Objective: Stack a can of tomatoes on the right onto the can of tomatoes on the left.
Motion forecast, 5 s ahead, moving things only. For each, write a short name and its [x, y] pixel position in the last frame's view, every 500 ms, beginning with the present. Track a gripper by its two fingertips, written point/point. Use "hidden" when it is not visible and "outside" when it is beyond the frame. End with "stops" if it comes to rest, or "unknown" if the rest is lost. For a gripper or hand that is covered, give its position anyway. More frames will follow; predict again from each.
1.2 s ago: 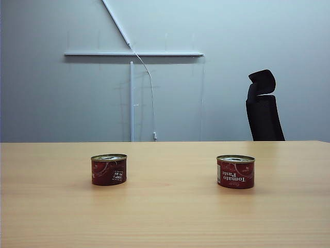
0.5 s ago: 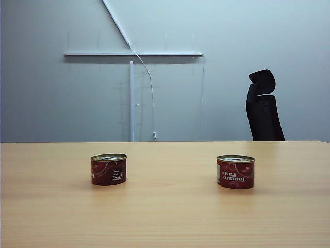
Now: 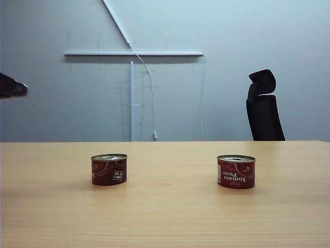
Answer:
red tomato paste can: [236, 172] [236, 172] [236, 172] [236, 171] [210, 152] [144, 121] [109, 141] [109, 146] stops
robot's left gripper: [22, 88]/[22, 88] [34, 105]/[34, 105] [34, 105]/[34, 105] [34, 105]/[34, 105] [34, 105]/[34, 105] [34, 105]/[34, 105] [34, 105]/[34, 105] [34, 105]/[34, 105] [34, 105]/[34, 105] outside outside
robot's right gripper: outside [293, 114]/outside [239, 149]/[276, 147] [217, 175]/[252, 172] [215, 162]/[235, 162] [125, 123]/[146, 126] [95, 141]/[118, 141] [92, 146]/[117, 146] [83, 84]/[123, 95] outside outside

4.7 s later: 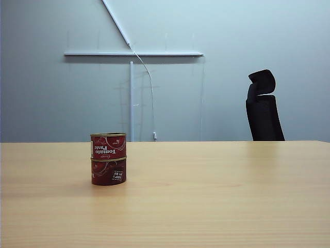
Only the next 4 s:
robot's right gripper: outside outside [276, 10]/[277, 10] [280, 12]/[282, 12] [324, 11]/[326, 11] outside outside outside outside

